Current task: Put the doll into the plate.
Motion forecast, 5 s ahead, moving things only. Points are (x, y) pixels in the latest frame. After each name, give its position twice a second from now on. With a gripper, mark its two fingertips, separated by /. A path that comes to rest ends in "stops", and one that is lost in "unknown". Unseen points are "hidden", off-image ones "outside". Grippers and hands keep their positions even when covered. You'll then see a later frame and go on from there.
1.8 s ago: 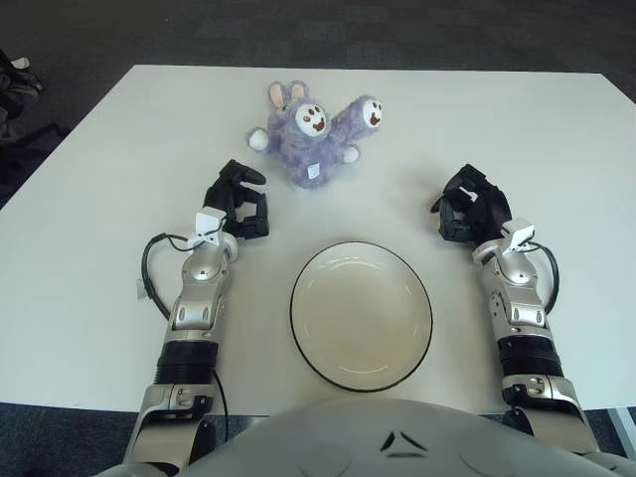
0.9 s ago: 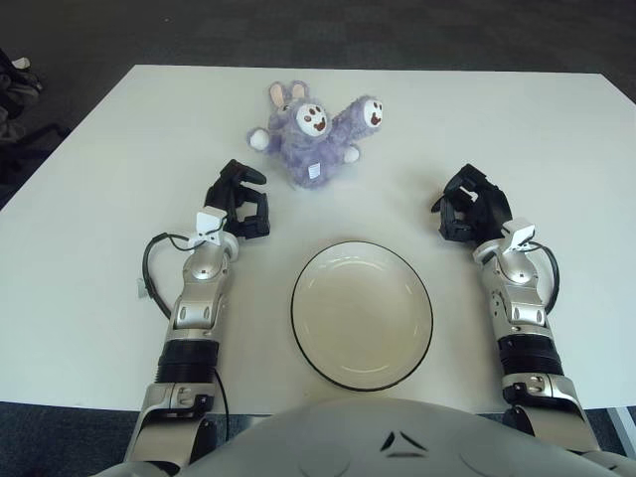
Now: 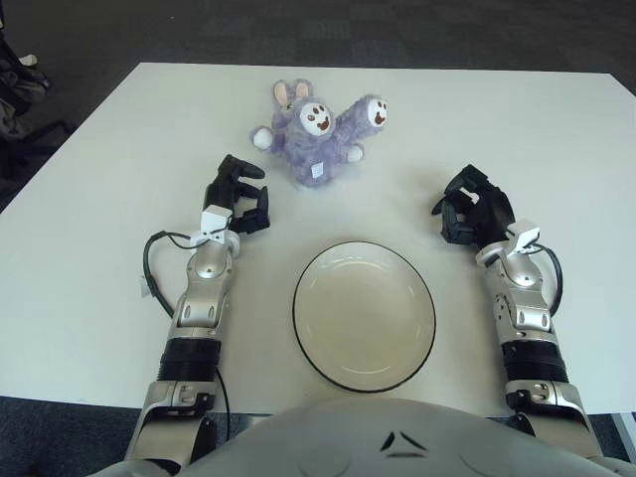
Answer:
left gripper: (265, 186)/(263, 176) (269, 182)/(268, 171) (267, 177)/(269, 168) (261, 163)/(263, 154) (261, 155)/(262, 146) (261, 149)/(261, 139) (262, 145)/(260, 135) (267, 144)/(262, 127) (274, 147)/(264, 116) (280, 152)/(265, 108) (287, 159)/(264, 102)
right gripper: (445, 202)/(445, 193) (446, 199)/(445, 191) (448, 194)/(447, 186) (450, 185)/(449, 178) (455, 178)/(454, 170) (457, 171)/(456, 163) (453, 162)/(454, 154) (445, 159)/(451, 139) (437, 164)/(447, 120) (431, 168)/(449, 108) (426, 170)/(450, 100)

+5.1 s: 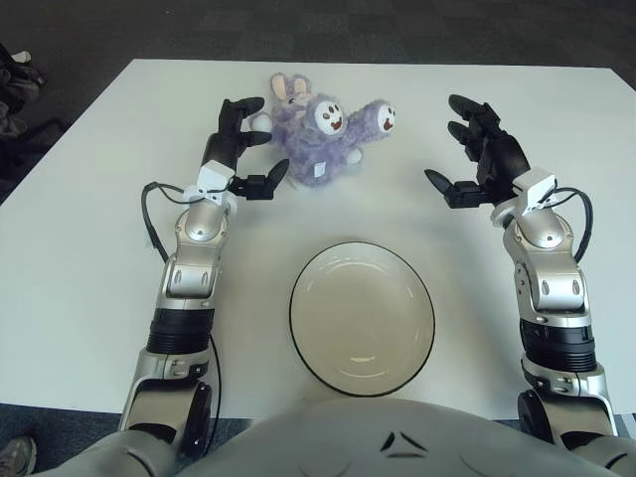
left gripper: (288, 160)/(263, 101) (290, 165)/(264, 103) (293, 170)/(267, 104) (296, 174)/(272, 105) (300, 176)/(276, 107) (303, 176)/(276, 107) (305, 179)/(276, 107) (305, 184)/(276, 110) (305, 188)/(275, 111) (304, 191)/(275, 112) (304, 194)/(276, 114)
right gripper: (425, 170)/(449, 98) (425, 181)/(445, 101) (419, 184)/(436, 98) (404, 173)/(417, 84) (398, 164)/(407, 81) (393, 159)/(394, 81) (387, 155)/(384, 85) (380, 151)/(377, 88) (373, 146)/(372, 91) (367, 140)/(366, 92) (360, 137)/(360, 96)

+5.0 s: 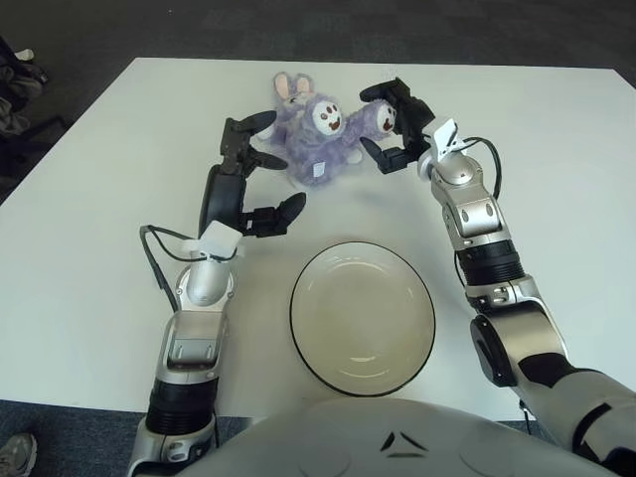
right gripper: (360, 137)/(360, 96) (363, 127)/(360, 94) (364, 123)/(363, 101) (363, 118)/(365, 108) (364, 118)/(367, 112) (364, 117)/(367, 111) (365, 115)/(369, 110) (371, 119)/(373, 114) (369, 132)/(369, 117) (367, 152)/(361, 116) (366, 167)/(355, 113)

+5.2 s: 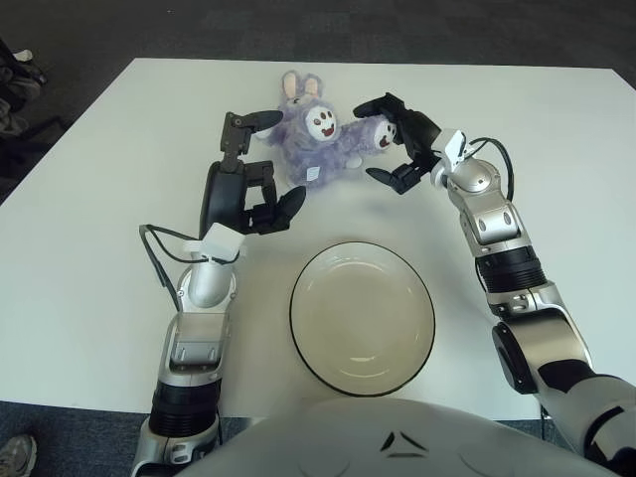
purple plush bunny: (319, 136) (316, 136) (312, 135) (311, 135) (311, 135) (312, 135) (316, 137) (324, 144) (330, 149) (335, 153) (336, 157)
left gripper: (303, 186)/(282, 114) (306, 187)/(283, 115) (307, 186)/(282, 115) (307, 184)/(280, 114) (306, 183)/(280, 114) (294, 180)/(269, 116) (285, 177)/(260, 118) (283, 173)/(258, 116) (278, 155)/(253, 108) (270, 132)/(245, 97) (268, 125)/(244, 96)
right gripper: (366, 170)/(354, 113) (361, 172)/(350, 115) (349, 167)/(347, 115) (341, 156)/(347, 114) (342, 142)/(349, 121) (347, 133)/(351, 121) (354, 139)/(356, 126) (374, 149)/(372, 134) (388, 154)/(382, 139) (399, 156)/(390, 142) (407, 156)/(394, 143)

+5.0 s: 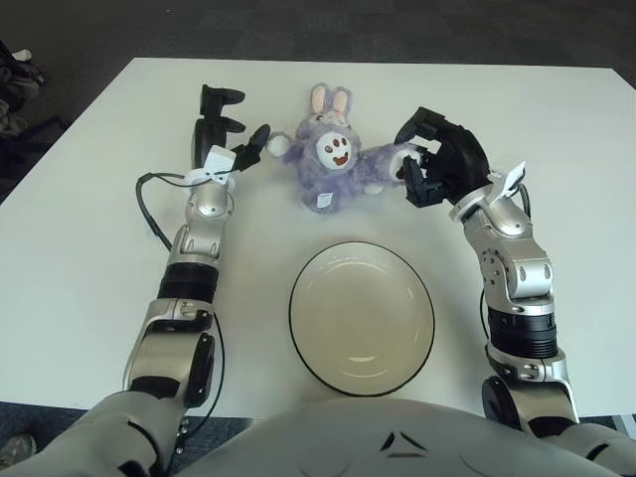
left gripper: (268, 125)/(244, 96) (269, 133)/(252, 104) (281, 144)/(267, 107) (295, 155)/(283, 110) (293, 163)/(287, 106) (282, 169)/(281, 97) (271, 175)/(276, 88) (272, 178)/(284, 83) (282, 180)/(303, 80) (296, 184)/(322, 86) (304, 190)/(335, 98)

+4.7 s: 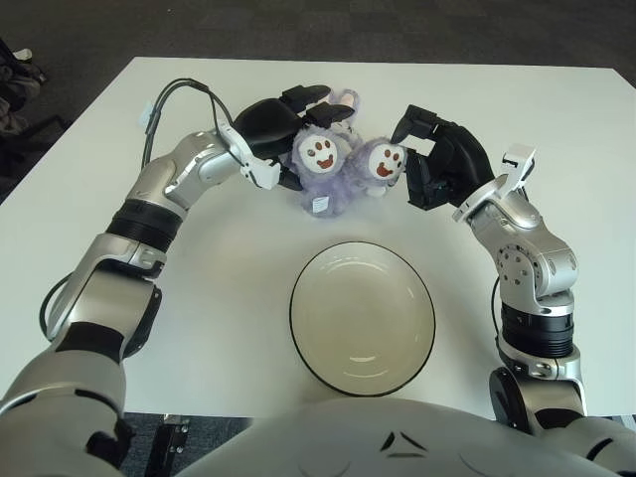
left gripper: (302, 187)/(330, 90) (305, 193)/(339, 103) (306, 199)/(354, 139) (302, 202)/(354, 145) (299, 204)/(353, 150) (296, 204)/(352, 151) (300, 202)/(353, 146) (305, 200)/(353, 143) stops
right gripper: (410, 149)/(392, 142) (408, 151)/(390, 143) (409, 153)/(391, 147) (411, 153)/(392, 148) (411, 153)/(393, 149) (411, 154)/(393, 150) (416, 156)/(394, 154) (430, 157)/(400, 157) (450, 149)/(409, 156) (461, 144)/(414, 156) (462, 136)/(419, 151)

